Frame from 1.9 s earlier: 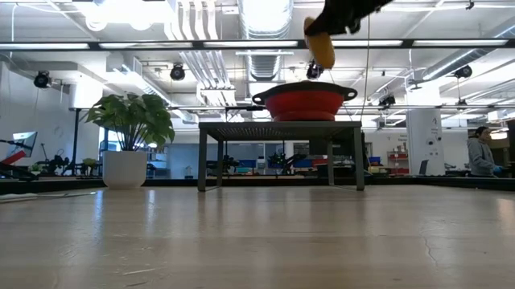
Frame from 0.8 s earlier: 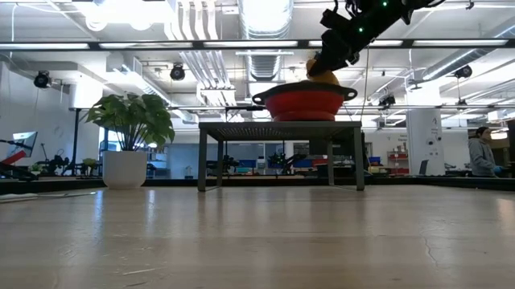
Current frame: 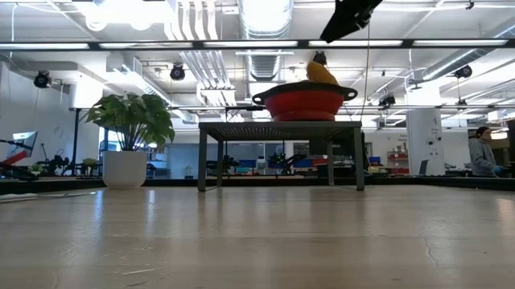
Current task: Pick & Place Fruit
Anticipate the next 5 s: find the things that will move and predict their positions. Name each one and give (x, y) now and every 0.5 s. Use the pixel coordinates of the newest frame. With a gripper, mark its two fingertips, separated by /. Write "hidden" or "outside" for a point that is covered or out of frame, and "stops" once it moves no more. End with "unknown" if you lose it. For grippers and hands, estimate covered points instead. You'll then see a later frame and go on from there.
robot's right gripper: (320, 39)/(325, 43) (336, 37)/(340, 39) (336, 38)/(342, 40) (336, 45)/(342, 46) (336, 47)/(342, 47) (336, 46)/(342, 47) (336, 47)/(342, 47) (336, 48)/(343, 49) (337, 54)/(342, 53) stops

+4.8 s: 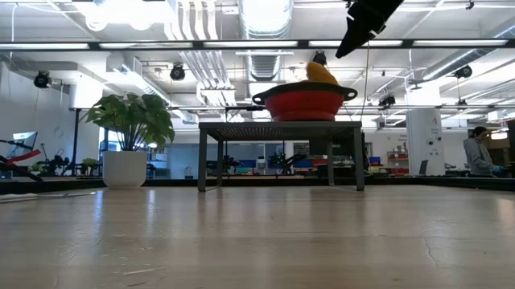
dark purple fruit: hidden hidden (54, 46) (174, 10) (220, 4) hidden hidden hidden hidden hidden hidden
robot's left gripper: outside outside (73, 53)/(51, 10) (210, 24)/outside outside outside outside outside outside outside outside
robot's right gripper: (337, 57)/(342, 56) (337, 58)/(342, 56) (325, 39)/(318, 45) outside outside outside outside outside outside outside outside

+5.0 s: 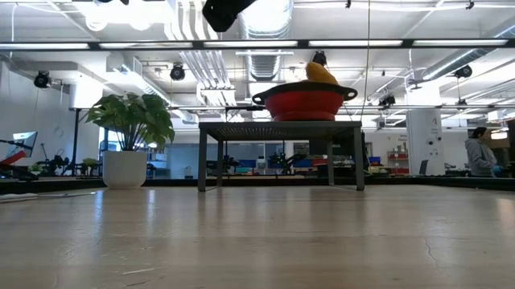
dark purple fruit: hidden (291, 1) (303, 27) (295, 43) (290, 63) (290, 70) (291, 73) (292, 77) stops
robot's left gripper: outside (252, 11)/outside outside stops
robot's right gripper: outside outside (288, 33)/(298, 25) (284, 54)/(292, 51) (280, 75)/(287, 70) (284, 83)/(290, 76) (285, 84)/(291, 78) (285, 85)/(291, 78) (287, 85)/(291, 78) (291, 76)/(295, 70) (295, 75)/(299, 68)

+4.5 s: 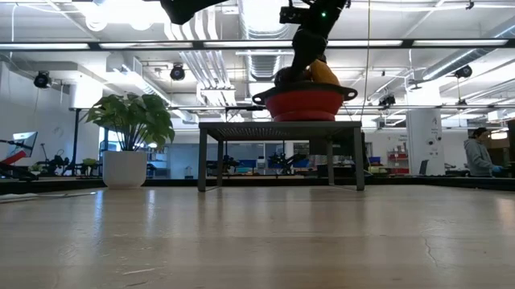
white-handled knife: (40, 197) (40, 197) (40, 197) (40, 197) (40, 197) (40, 197) (40, 197) (41, 197) (45, 197) (78, 143) (125, 107)
robot's left gripper: outside outside (230, 3)/outside (168, 64)/(175, 39) (70, 119)/(93, 117) (12, 137)/(40, 150) outside outside outside (33, 163)/(37, 161) (150, 65)/(153, 61)
robot's right gripper: (291, 76)/(295, 70) (295, 75)/(299, 68) (306, 38)/(307, 36) (358, 18)/(356, 26) (373, 16)/(372, 25) (374, 29)/(373, 33) (380, 45)/(377, 46) stops

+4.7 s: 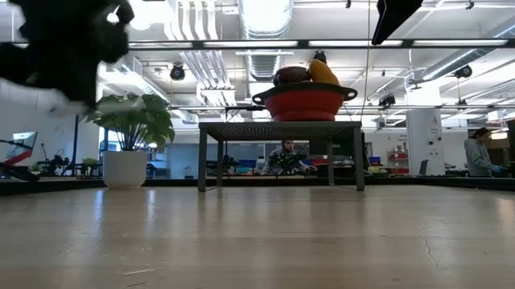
white-handled knife: (100, 108) (141, 107) (182, 107) (224, 106) (231, 116) (233, 121) stops
robot's left gripper: (85, 113)/(89, 111) (177, 55)/(180, 52) (214, 65)/(218, 62) (216, 103)/(220, 101) (224, 116)/(228, 115) (229, 122)/(233, 120) (225, 122)/(238, 117) (208, 74)/(219, 68) (199, 16)/(201, 14) outside (113, 6)/(113, 6)
robot's right gripper: (377, 44)/(374, 45) (377, 44)/(374, 45) (377, 44)/(374, 45) (379, 46)/(375, 47) (381, 52)/(376, 52) (381, 52)/(376, 51) (381, 52)/(376, 51) (376, 49)/(373, 50) (374, 44)/(371, 51) (389, 69)/(389, 69) (376, 64)/(376, 64)

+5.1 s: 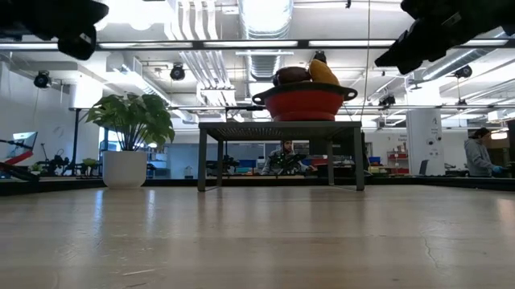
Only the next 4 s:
robot's left gripper: (108, 12)/(108, 12) (97, 35)/(97, 35) (98, 52)/(97, 52) (96, 72)/(95, 72) (94, 84)/(93, 84) stops
robot's right gripper: (376, 63)/(376, 63) (396, 53)/(396, 53) (404, 72)/(404, 72) (404, 88)/(404, 88) (402, 92)/(402, 92) stops

